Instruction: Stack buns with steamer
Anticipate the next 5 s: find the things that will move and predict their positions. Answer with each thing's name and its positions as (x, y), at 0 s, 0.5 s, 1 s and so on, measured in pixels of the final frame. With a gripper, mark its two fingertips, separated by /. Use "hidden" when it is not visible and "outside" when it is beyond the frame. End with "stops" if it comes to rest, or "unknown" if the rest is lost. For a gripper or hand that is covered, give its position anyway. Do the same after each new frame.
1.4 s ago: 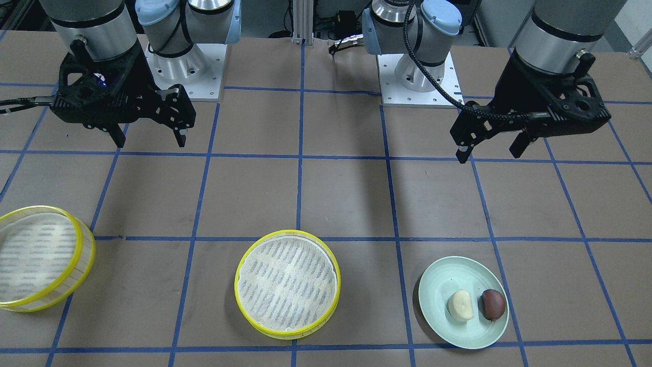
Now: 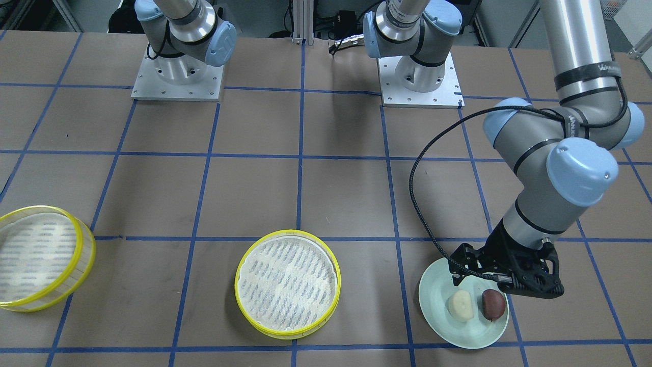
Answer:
yellow-rimmed steamer tray: (38, 258) (38, 256) (39, 255) (42, 251) (55, 236) (82, 228) (125, 226) (170, 234) (217, 251) (263, 267) (278, 274)
white bun: (461, 305) (456, 310) (451, 316) (433, 317) (357, 300) (307, 293) (286, 297) hidden hidden hidden hidden
robot's left gripper: (500, 287)/(456, 281) (478, 311)/(442, 302) (463, 312)/(445, 307) (430, 322)/(424, 322) (339, 302)/(335, 303) (314, 285)/(299, 287) (327, 279)/(289, 283) (369, 285)/(328, 287) (474, 296)/(430, 291) (509, 304)/(467, 297) (509, 308)/(470, 301)
robot's right gripper: outside outside outside outside outside (27, 223)/(22, 223) (82, 220)/(77, 219) (108, 218)/(103, 218) (177, 222)/(173, 222) (222, 247)/(218, 246) (229, 256)/(226, 255)

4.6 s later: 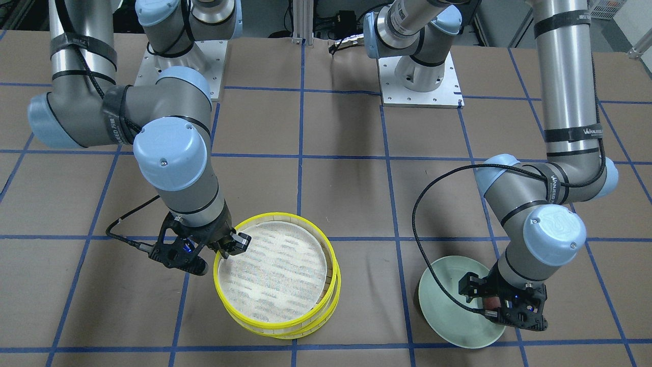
brown bun: (493, 304) (493, 304) (488, 312) (454, 306) (410, 295) (366, 284) (349, 282) (333, 280) (320, 275) (312, 265) (303, 255)
robot's left gripper: (510, 307)/(468, 299) (503, 308)/(473, 302) (491, 310)/(483, 309) (455, 310)/(449, 310) (411, 295)/(406, 296) (366, 284)/(361, 285) (307, 270)/(302, 271) (311, 262)/(279, 268) (325, 257)/(283, 261) (401, 241)/(355, 243) (486, 208)/(437, 212)
robot's right gripper: (226, 252)/(223, 251) (230, 256)/(227, 255) (237, 254)/(234, 253) (239, 255)/(235, 254) (239, 256)/(234, 254) (245, 260)/(220, 250) (230, 213)/(183, 206) (198, 152)/(142, 153) (181, 149)/(123, 153) (176, 150)/(118, 153) (176, 144)/(119, 147)

